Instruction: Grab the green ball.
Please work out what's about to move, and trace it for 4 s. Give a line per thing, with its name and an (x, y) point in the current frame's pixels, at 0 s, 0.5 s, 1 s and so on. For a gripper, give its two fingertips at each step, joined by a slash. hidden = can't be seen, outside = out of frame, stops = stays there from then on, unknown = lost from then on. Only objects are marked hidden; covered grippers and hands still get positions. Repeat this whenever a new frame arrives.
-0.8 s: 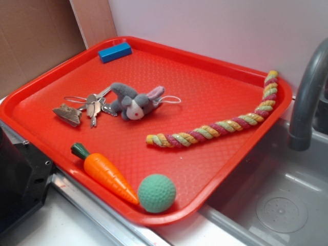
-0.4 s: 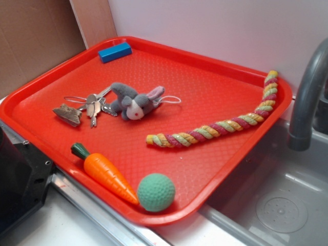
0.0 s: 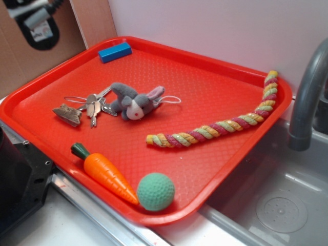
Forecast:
green dimpled ball: (156, 192) (156, 192) (156, 192) (156, 192) (156, 192) (156, 192) (156, 192) (156, 193) (147, 193)
robot's right gripper: (41, 23)/(56, 39) (46, 25)/(61, 41) (148, 88)/(141, 120) (206, 120)/(176, 153) (207, 109)/(170, 146) (180, 121)/(139, 162) (165, 155)/(122, 195) (192, 187)/(153, 222) (172, 194)/(145, 220)

